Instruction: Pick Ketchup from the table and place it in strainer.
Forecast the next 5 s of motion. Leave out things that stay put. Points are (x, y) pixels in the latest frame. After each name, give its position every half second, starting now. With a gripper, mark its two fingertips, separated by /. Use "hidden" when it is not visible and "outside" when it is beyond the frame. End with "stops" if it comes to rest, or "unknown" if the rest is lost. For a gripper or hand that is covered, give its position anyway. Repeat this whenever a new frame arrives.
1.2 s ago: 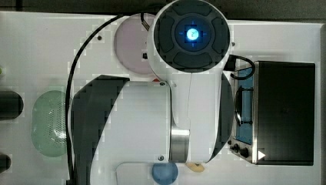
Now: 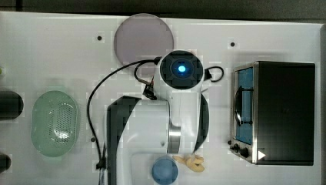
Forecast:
red ketchup bottle: hidden hidden hidden (159, 99) (158, 97) (144, 99) (108, 105) (72, 111) (50, 116) (58, 117) (62, 117)
robot gripper: (150, 85)/(180, 85) (150, 91)/(176, 91) (150, 97)/(172, 97) (151, 101)/(169, 101) (150, 100)/(167, 100) (135, 100)/(153, 100) (99, 106)/(117, 107) (63, 112)/(81, 113) (41, 117)/(59, 118) (49, 118)/(66, 119) (48, 115)/(71, 117)

